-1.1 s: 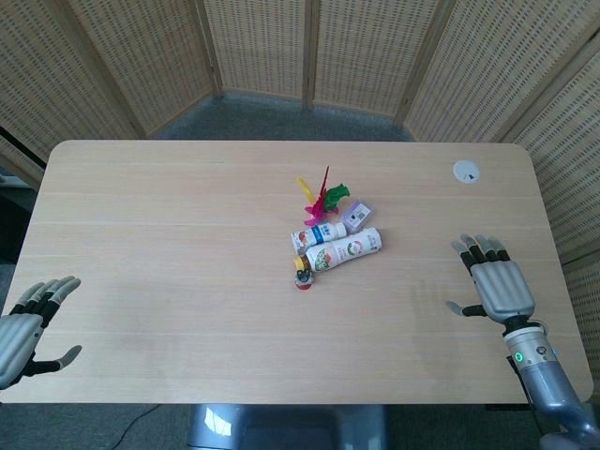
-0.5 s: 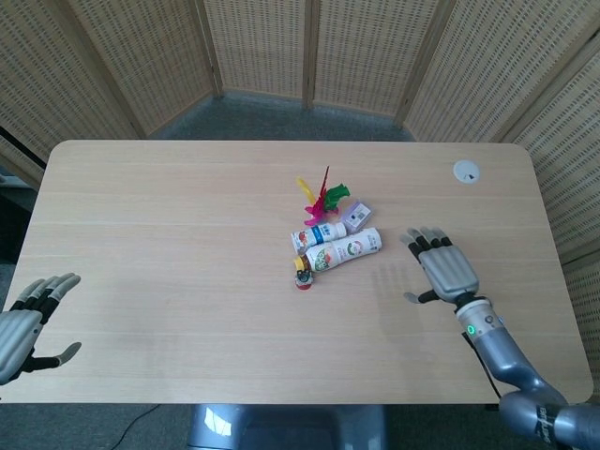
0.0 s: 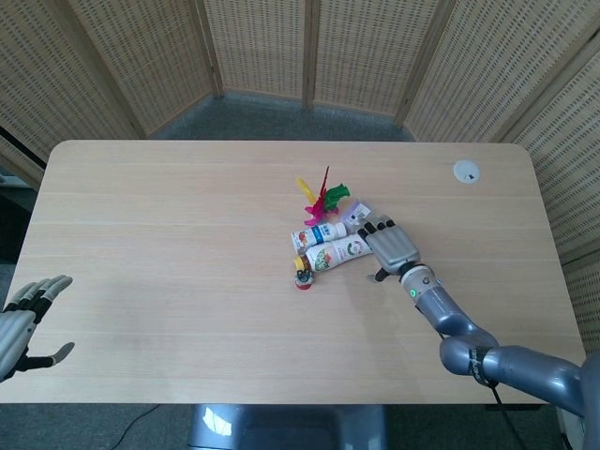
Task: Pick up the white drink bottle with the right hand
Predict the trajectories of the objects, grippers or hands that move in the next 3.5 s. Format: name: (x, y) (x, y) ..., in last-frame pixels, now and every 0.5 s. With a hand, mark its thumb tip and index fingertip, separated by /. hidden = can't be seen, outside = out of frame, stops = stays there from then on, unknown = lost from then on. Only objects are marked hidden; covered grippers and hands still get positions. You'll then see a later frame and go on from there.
white drink bottle with yellow cap: (340, 250) (342, 256) (345, 264) (345, 272) (348, 279) (361, 260) (374, 228) (367, 207)
left robot hand: (73, 344)/(71, 278) (73, 343)/(72, 278) (78, 341)/(77, 277) (70, 344)/(67, 279) (58, 349)/(52, 285) (62, 349)/(57, 285) stops
right robot hand: (368, 278)/(354, 228) (370, 285)/(352, 237) (386, 298)/(367, 249) (380, 305)/(362, 256) (365, 297)/(353, 267) (376, 282)/(370, 247) (386, 253)/(385, 214) (382, 234)/(382, 192)

